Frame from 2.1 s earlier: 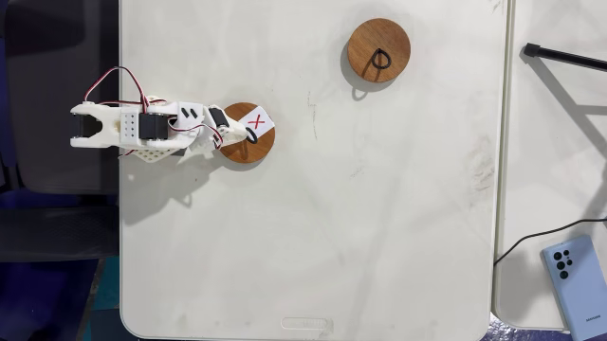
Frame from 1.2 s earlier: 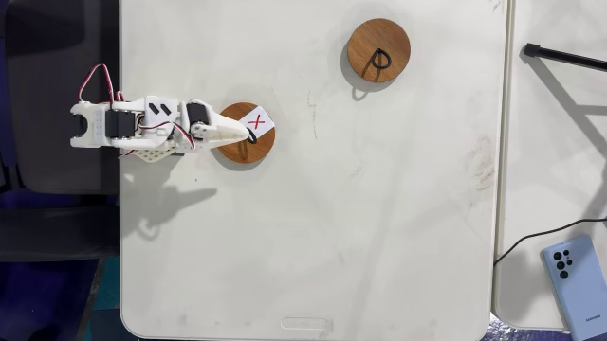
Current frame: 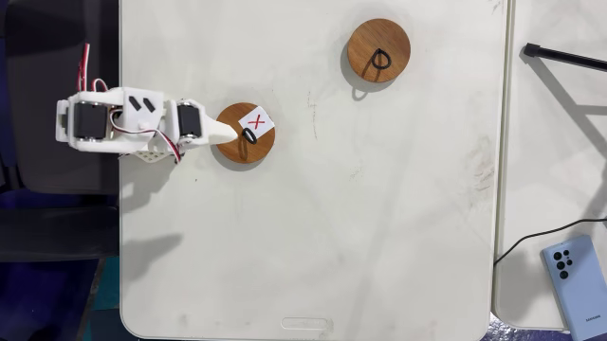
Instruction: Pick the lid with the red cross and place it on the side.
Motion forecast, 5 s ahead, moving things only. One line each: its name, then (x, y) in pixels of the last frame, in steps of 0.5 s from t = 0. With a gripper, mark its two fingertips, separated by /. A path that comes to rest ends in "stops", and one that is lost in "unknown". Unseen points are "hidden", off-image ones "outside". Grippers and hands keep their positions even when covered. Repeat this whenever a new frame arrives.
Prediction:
white robot gripper: (236, 136)/(237, 134) (258, 138)/(261, 136) (256, 135)/(260, 134) (255, 137)/(258, 135) (257, 144)/(261, 142) (252, 146)/(256, 145) (247, 149)/(252, 148) (246, 150)/(265, 147) (245, 146)/(269, 137) (242, 136)/(267, 120) (240, 133)/(268, 113)

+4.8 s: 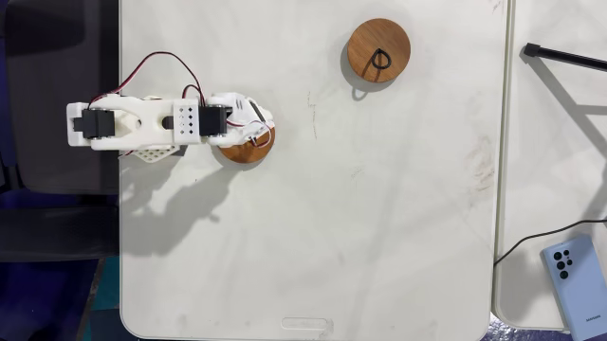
white robot gripper: (241, 134)/(268, 116) (240, 132)/(268, 110) (241, 138)/(270, 119) (239, 148)/(269, 132) (238, 147)/(272, 135) (238, 147)/(270, 135) (237, 147)/(268, 135) (237, 142)/(267, 127) (237, 138)/(265, 121) stops

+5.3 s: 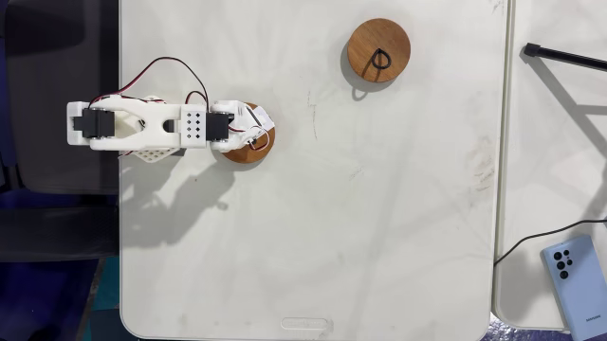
wooden lid with red cross: (246, 133) (246, 133) (246, 133) (246, 133) (246, 133) (249, 132) (259, 129) (256, 123) (195, 49) (139, 0) (169, 0)
white robot gripper: (235, 138)/(261, 122) (239, 138)/(265, 122) (241, 138)/(259, 125) (243, 137)/(253, 129) (245, 136)/(250, 132) (248, 136)/(254, 131) (257, 133)/(263, 128) (252, 121)/(258, 115) outside outside outside

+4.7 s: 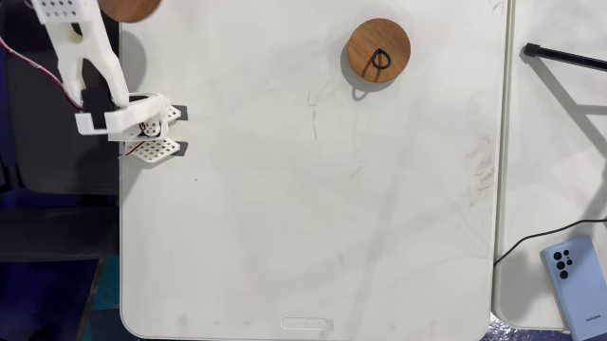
wooden lid with red cross: (128, 0) (196, 0) (200, 0) (207, 0) stops

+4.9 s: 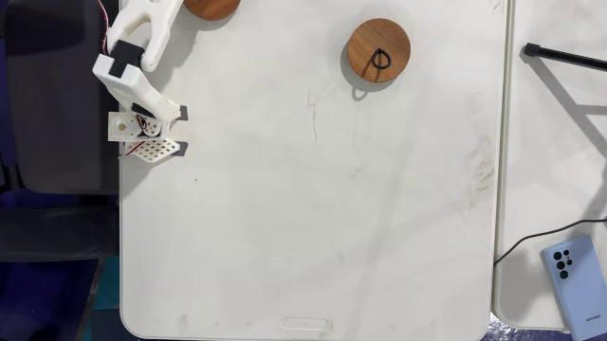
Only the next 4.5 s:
white robot gripper: outside outside outside outside outside outside (213, 73)/(229, 58) (227, 131)/(238, 122) (247, 147)/(256, 143) (242, 153)/(251, 150)

